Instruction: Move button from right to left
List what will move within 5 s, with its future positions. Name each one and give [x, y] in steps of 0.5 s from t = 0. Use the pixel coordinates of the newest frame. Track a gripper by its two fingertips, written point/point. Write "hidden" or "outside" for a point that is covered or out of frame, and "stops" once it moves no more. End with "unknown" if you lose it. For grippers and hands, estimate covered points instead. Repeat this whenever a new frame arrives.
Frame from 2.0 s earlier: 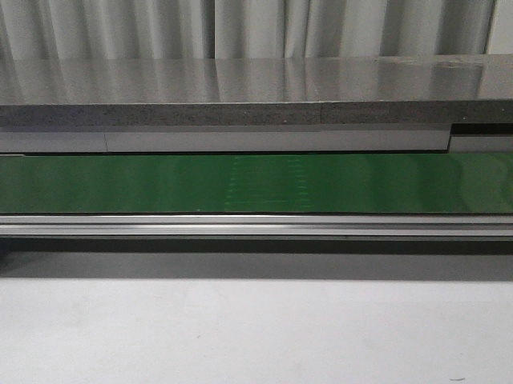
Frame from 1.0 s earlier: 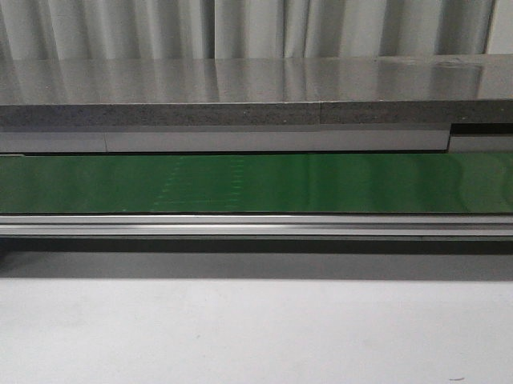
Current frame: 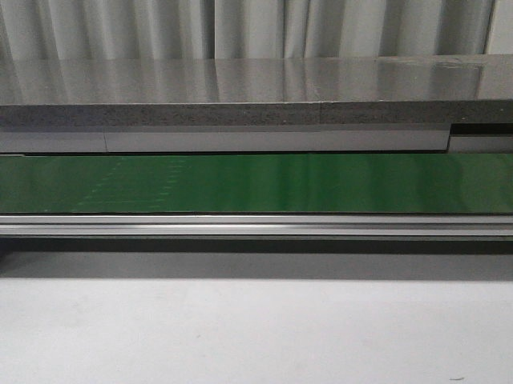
yellow push button with black body: hidden hidden [510, 150] [496, 157] [469, 159] [437, 160] [402, 160] [368, 161] [333, 161] [299, 161] [264, 161]

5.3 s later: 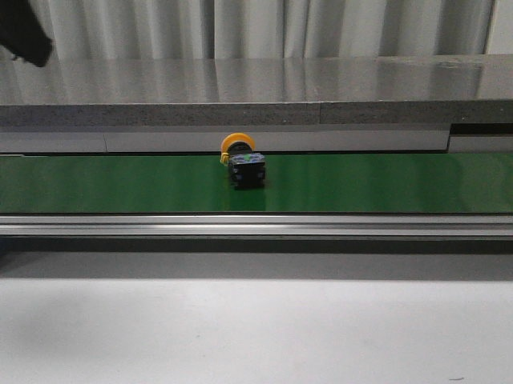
yellow push button with black body: [244, 161] [211, 162] [177, 162] [150, 163] [135, 150] [93, 98] hidden hidden hidden hidden hidden
black gripper: [0, 78]/[42, 66] [88, 123]/[175, 111] [125, 141]/[207, 130] [113, 169]/[188, 166] [113, 159]/[159, 157] [70, 105]/[121, 105] outside outside outside outside outside

